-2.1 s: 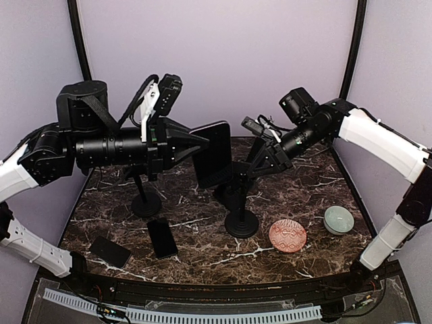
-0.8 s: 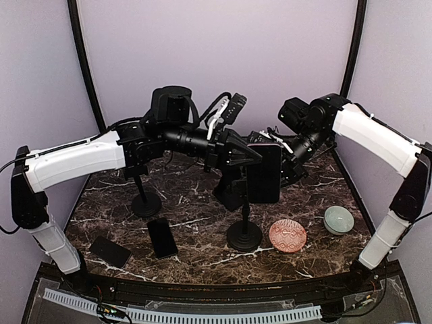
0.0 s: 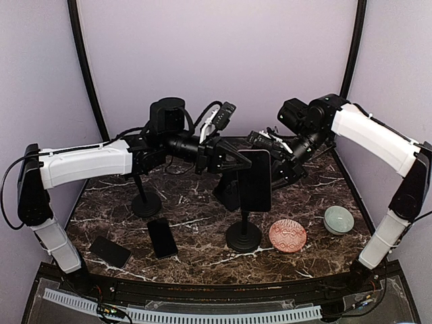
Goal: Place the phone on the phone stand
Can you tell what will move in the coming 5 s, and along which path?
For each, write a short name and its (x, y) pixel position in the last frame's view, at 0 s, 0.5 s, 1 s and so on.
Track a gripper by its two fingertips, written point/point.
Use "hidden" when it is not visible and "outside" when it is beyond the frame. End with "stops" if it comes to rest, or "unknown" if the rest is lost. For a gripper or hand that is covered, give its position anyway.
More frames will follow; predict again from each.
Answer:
black phone with pink edge: (254, 181) (252, 186) (251, 185) (249, 182) (243, 181) (238, 181) (238, 179) (241, 177) (244, 176) (248, 175) (251, 175)
robot's left gripper: (249, 163)/(249, 164) (248, 168)/(248, 169) (247, 166)/(246, 167) (247, 158)/(247, 160) (238, 163)/(237, 164) (233, 163)/(233, 165) (234, 165)/(234, 166) (231, 160)/(231, 162) (237, 159)/(237, 161) (241, 160)/(242, 161) (243, 162)/(243, 163)
robot's right gripper: (261, 191)/(258, 187) (261, 191)/(257, 187) (260, 190)/(256, 186) (258, 191)/(255, 187) (255, 190)/(252, 186) (254, 189)/(251, 185) (257, 188)/(254, 184) (258, 184)/(256, 180) (263, 186)/(261, 182) (266, 189)/(262, 182) (265, 184)/(264, 180)

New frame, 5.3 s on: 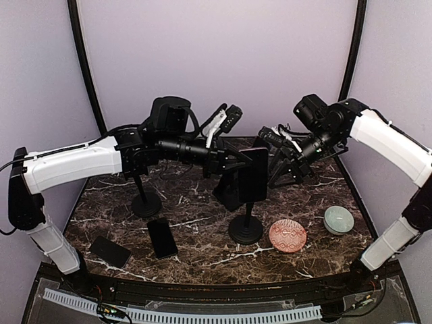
black phone with pink edge: (253, 175) (256, 172) (256, 172) (253, 173) (263, 160) (276, 144) (289, 135) (283, 138) stops
tall black round-base phone stand: (248, 208) (249, 207) (249, 207) (247, 206) (256, 195) (268, 183) (283, 171) stops
robot's left gripper: (248, 159)/(249, 161) (251, 156)/(252, 157) (252, 156)/(252, 157) (243, 150)/(251, 161) (214, 141)/(224, 153) (214, 143)/(224, 155) (212, 145)/(224, 156) (199, 153)/(214, 160) (178, 193)/(198, 195) (146, 237)/(173, 237) (147, 246)/(174, 242)
robot's right gripper: (269, 187)/(265, 179) (270, 184)/(266, 173) (266, 164)/(263, 156) (263, 161)/(262, 160) (268, 150)/(268, 148) (287, 133)/(287, 132) (297, 126)/(299, 124) (298, 106)/(305, 96) (266, 178)/(258, 158) (258, 225)/(250, 206) (256, 225)/(247, 206)

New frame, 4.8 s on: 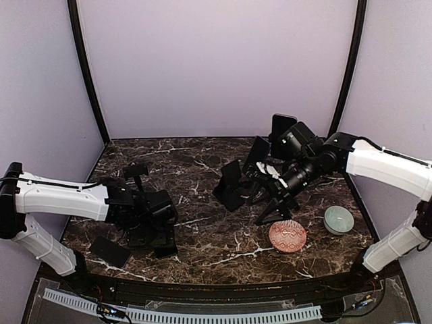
black phone: (162, 238) (162, 238) (162, 238) (162, 238) (162, 238) (165, 237) (180, 232) (190, 228) (188, 202) (194, 193) (203, 192)
robot's left gripper: (144, 245)/(172, 242) (151, 245)/(177, 240) (152, 242)/(178, 237) (150, 239)/(177, 233) (152, 243)/(178, 237) (156, 245)/(178, 240) (168, 236)/(190, 235) (177, 228)/(199, 234) (170, 195)/(192, 204) (185, 189)/(207, 201) (198, 186)/(222, 197)
robot's right gripper: (256, 224)/(248, 205) (256, 225)/(247, 206) (256, 225)/(248, 206) (254, 228)/(246, 210) (255, 229)/(246, 210) (255, 228)/(247, 210) (254, 227)/(246, 210) (259, 184)/(256, 168) (241, 176)/(241, 165) (228, 182)/(230, 171) (214, 175)/(216, 172)

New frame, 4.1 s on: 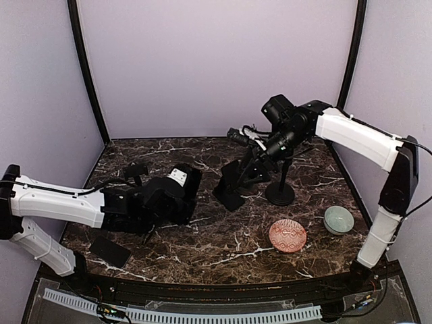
black phone: (188, 194) (196, 193) (205, 192) (214, 191) (227, 186) (231, 196) (230, 203) (232, 204) (237, 195) (238, 176) (234, 161)
robot's left gripper: (173, 190)/(195, 202) (190, 188)/(213, 199) (196, 188)/(220, 199) (195, 190)/(225, 204) (201, 191)/(228, 212) (218, 190)/(232, 210) (227, 196)/(231, 203) (231, 200)/(232, 201) (235, 187)/(236, 188) (238, 169)/(240, 170) (233, 155)/(235, 156)
robot's right gripper: (239, 184)/(238, 172) (221, 176)/(224, 167) (214, 175)/(215, 174) (215, 178)/(216, 177) (232, 170)/(232, 168) (233, 186)/(232, 184) (233, 192)/(231, 190) (240, 197)/(232, 183) (289, 184)/(285, 168) (295, 212)/(294, 201) (292, 207)/(292, 196)

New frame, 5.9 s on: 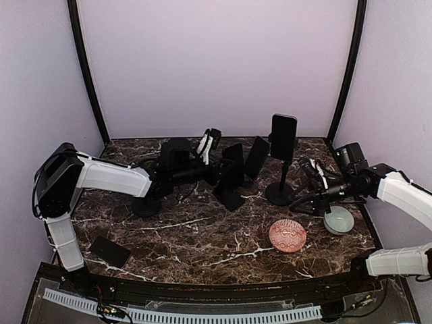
robot's left gripper: (231, 163)/(232, 163) (230, 165)/(231, 166) (230, 165)/(234, 167) (227, 169)/(235, 174) (223, 163)/(232, 169) (214, 145)/(229, 154) (193, 150)/(211, 159) (146, 227)/(171, 229) (106, 242)/(127, 227) (99, 255)/(116, 236) (103, 263)/(119, 244)

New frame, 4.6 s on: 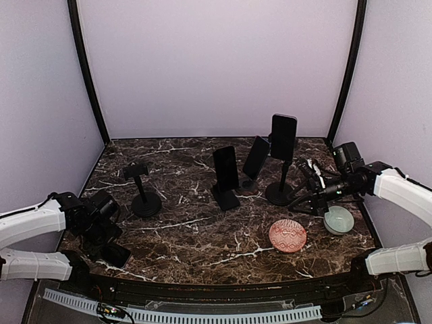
dark grey phone: (110, 252) (110, 252) (113, 245) (120, 229) hidden hidden (206, 117) (202, 119) (196, 124) (195, 128) (203, 130)
robot's left gripper: (99, 257)/(117, 238) (103, 264)/(120, 244) (105, 257)/(119, 242) (111, 232)/(130, 219) (133, 209)/(158, 201) (177, 156)/(205, 153) (188, 125)/(217, 122) (186, 130)/(213, 122) (184, 137)/(208, 126) (160, 137)/(188, 124) (179, 128)/(194, 129)
robot's right gripper: (289, 208)/(289, 197) (289, 208)/(289, 197) (289, 208)/(289, 197) (289, 207)/(289, 197) (282, 174)/(281, 166) (255, 147)/(254, 143) (225, 147)/(225, 143) (214, 147)/(217, 143) (211, 147)/(212, 146) (217, 144)/(217, 144) (225, 150)/(224, 150)

